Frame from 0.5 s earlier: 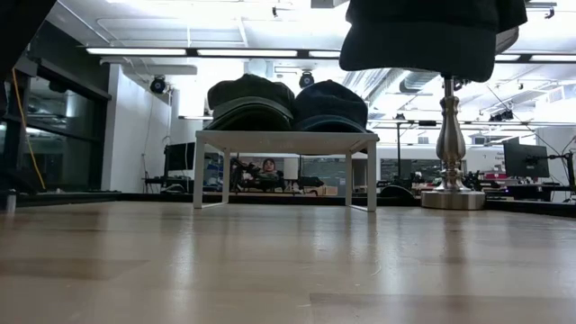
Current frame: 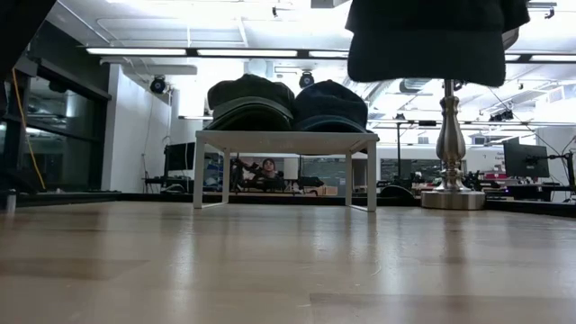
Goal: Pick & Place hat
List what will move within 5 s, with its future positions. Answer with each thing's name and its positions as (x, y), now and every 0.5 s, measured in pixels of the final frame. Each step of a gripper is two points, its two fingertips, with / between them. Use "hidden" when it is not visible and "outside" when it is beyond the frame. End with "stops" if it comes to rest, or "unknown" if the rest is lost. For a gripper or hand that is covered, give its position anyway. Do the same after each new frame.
dark baseball cap: (435, 25) (397, 24) (359, 24) (338, 31) (332, 40) (333, 57) (333, 72) (334, 82) (335, 89) stops
robot's left gripper: outside outside outside outside outside (333, 12)/(333, 12) (330, 29)/(330, 29) (327, 47)/(327, 46) (319, 55)/(326, 48) (298, 34)/(308, 28) (278, 1)/outside

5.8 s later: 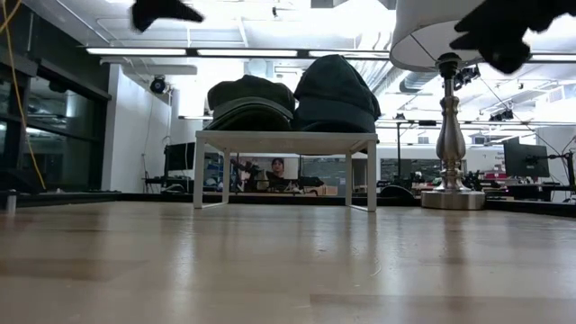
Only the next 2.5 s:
robot's left gripper: (209, 18)/outside (171, 74)/(173, 52) (168, 89)/(169, 68) (163, 86)/(161, 67) (162, 82)/(159, 63) (161, 89)/(159, 70)
robot's right gripper: (455, 29)/(451, 44) (446, 77)/(445, 90) (443, 85)/(440, 99) (437, 72)/(434, 86) stops

